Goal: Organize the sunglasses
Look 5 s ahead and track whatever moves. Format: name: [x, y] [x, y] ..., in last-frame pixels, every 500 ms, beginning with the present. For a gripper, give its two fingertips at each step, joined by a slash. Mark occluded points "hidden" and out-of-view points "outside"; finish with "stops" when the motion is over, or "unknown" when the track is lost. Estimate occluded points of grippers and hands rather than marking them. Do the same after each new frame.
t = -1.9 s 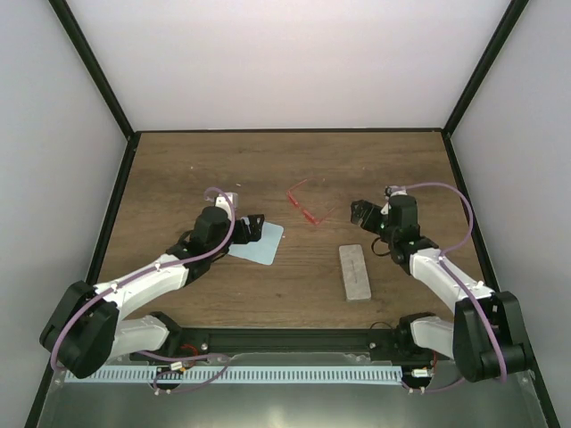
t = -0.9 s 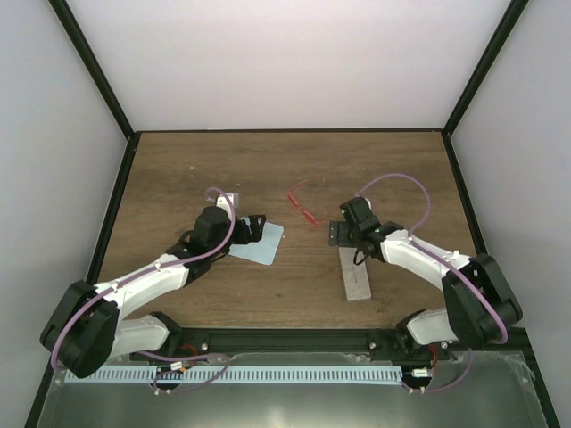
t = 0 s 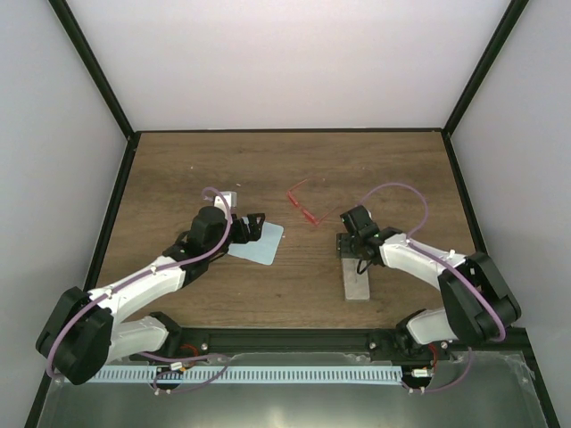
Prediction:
gray glasses case with green lining: [355, 272] [339, 251] [340, 251] [340, 251] [341, 251] [343, 244] [340, 239] [331, 246] [324, 251] stops
robot's left gripper: [237, 213]/[264, 215] [236, 214]/[264, 215] [236, 214]/[264, 216] [236, 214]/[264, 216] [236, 215]/[264, 216] [260, 219]/[282, 226] [288, 238]/[302, 247] [295, 238]/[310, 249] [296, 236]/[311, 246] stops
robot's right gripper: [340, 245]/[362, 245] [323, 227]/[353, 226] [328, 232]/[359, 231] [326, 237]/[357, 237] [329, 237]/[351, 237] [327, 231]/[349, 231] [329, 224]/[346, 222] [318, 234]/[329, 230] [316, 235]/[326, 231] stops

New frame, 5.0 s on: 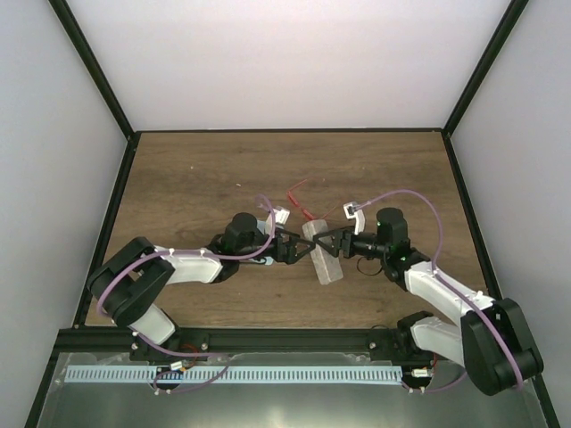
robot's left gripper: [300, 234]/[315, 245] [301, 232]/[316, 242] [303, 231]/[318, 242] [303, 230]/[319, 241] [295, 232]/[314, 240] [289, 233]/[309, 241] [287, 229]/[308, 238] [286, 231]/[308, 239] [284, 233]/[305, 241] [281, 231]/[302, 238] [267, 223]/[289, 226]
robot's right gripper: [313, 238]/[324, 234] [316, 236]/[326, 232] [318, 235]/[329, 231] [320, 234]/[331, 230] [321, 234]/[331, 229] [317, 240]/[327, 238] [314, 241]/[326, 244] [317, 241]/[336, 244] [329, 234]/[348, 235] [312, 267]/[321, 264] [304, 276]/[310, 275]

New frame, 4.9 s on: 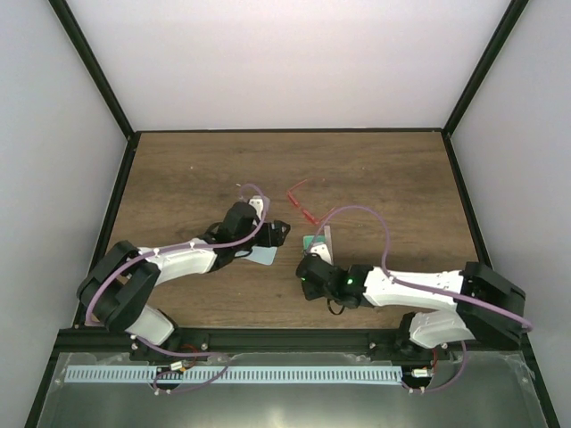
gray glasses case with green lining: [319, 259] [319, 257] [319, 257] [317, 256] [318, 255] [325, 250] [333, 244] [334, 241] [334, 240] [334, 232] [334, 226]
robot's left gripper: [268, 224]/[290, 227] [266, 224]/[289, 226] [266, 224]/[289, 227] [257, 220]/[280, 221] [254, 219]/[278, 220] stops
robot's right gripper: [306, 278]/[312, 276] [291, 278]/[298, 276] [287, 277]/[299, 273] [279, 278]/[290, 275] [282, 278]/[292, 275] [302, 278]/[313, 276] [319, 270]/[331, 269] [323, 260]/[335, 260] [321, 262]/[333, 261] [320, 253]/[332, 253] [321, 243]/[333, 243]

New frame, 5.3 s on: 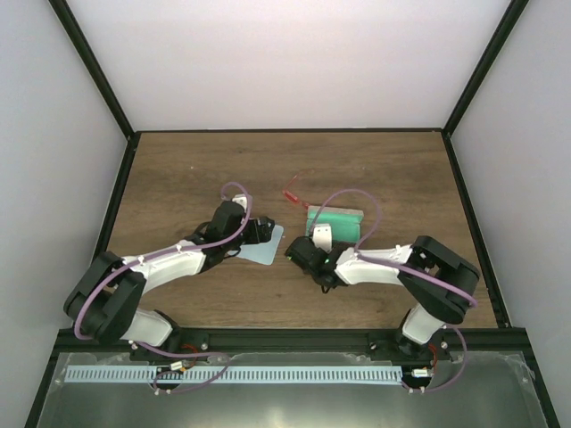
light blue cleaning cloth: [257, 242] [257, 242] [256, 242] [268, 249] [284, 258] [290, 263] [286, 266] [278, 274] stops
robot's left gripper: [250, 222]/[274, 222] [226, 218]/[250, 213] [223, 220]/[246, 214] [223, 218]/[246, 212] [224, 219]/[247, 213] [224, 220]/[247, 214] [224, 223]/[247, 216] [224, 222]/[247, 216] [224, 223]/[249, 216] [232, 227]/[254, 223] [229, 247]/[252, 247]
robot's right gripper: [313, 252]/[326, 251] [278, 249]/[285, 247] [263, 247]/[263, 247] [277, 255]/[278, 254] [296, 270]/[298, 270] [272, 269]/[276, 268] [261, 273]/[265, 271] [258, 289]/[262, 287] [260, 268]/[271, 264] [285, 258]/[285, 258] [295, 278]/[295, 278]

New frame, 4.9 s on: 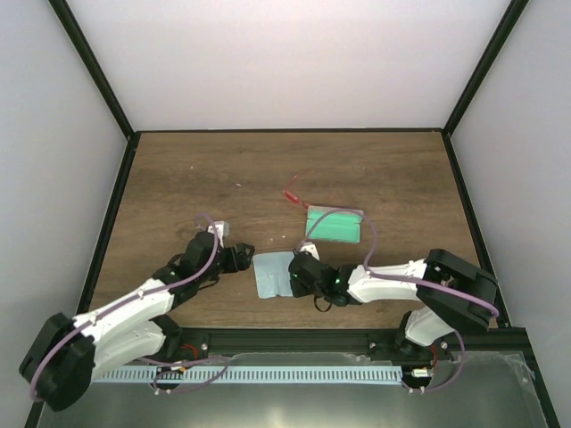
robot's left gripper: [231, 248]/[254, 248] [226, 250]/[252, 249] [225, 251]/[252, 249] [225, 252]/[252, 251] [227, 254]/[254, 253] [249, 245]/[267, 249] [259, 256]/[267, 259] [264, 256]/[268, 257] stops
robot's right gripper: [294, 277]/[294, 277] [303, 278]/[304, 278] [297, 279]/[297, 279] [302, 282]/[302, 282] [306, 281]/[311, 280] [305, 254]/[314, 252] [308, 252]/[318, 250] [308, 251]/[318, 249] [307, 252]/[318, 250] [305, 257]/[317, 254] [302, 257]/[312, 255]

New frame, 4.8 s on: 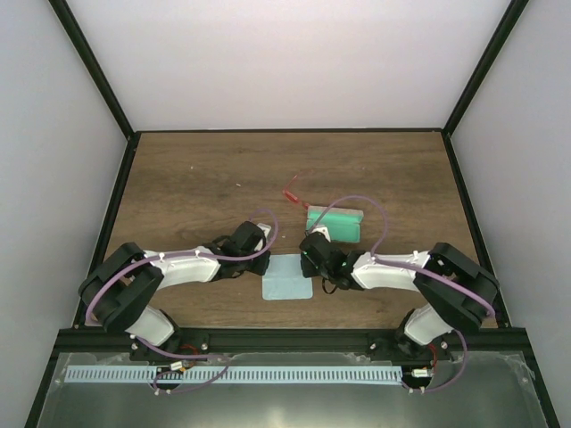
robot's left gripper: [267, 256]/[267, 256] [267, 257]/[267, 257] [267, 257]/[267, 257] [269, 259]/[269, 259] [269, 254]/[269, 254] [268, 256]/[268, 256] [270, 261]/[270, 261] [268, 265]/[268, 265] [267, 270]/[267, 270] stops
robot's right gripper: [302, 257]/[314, 255] [301, 255]/[310, 254] [304, 254]/[307, 253] [305, 254]/[305, 254] [303, 252]/[303, 252] [301, 257]/[301, 257] [305, 263]/[305, 263] [305, 270]/[305, 270] [308, 274]/[308, 274] [310, 275]/[310, 275] [309, 280]/[309, 280]

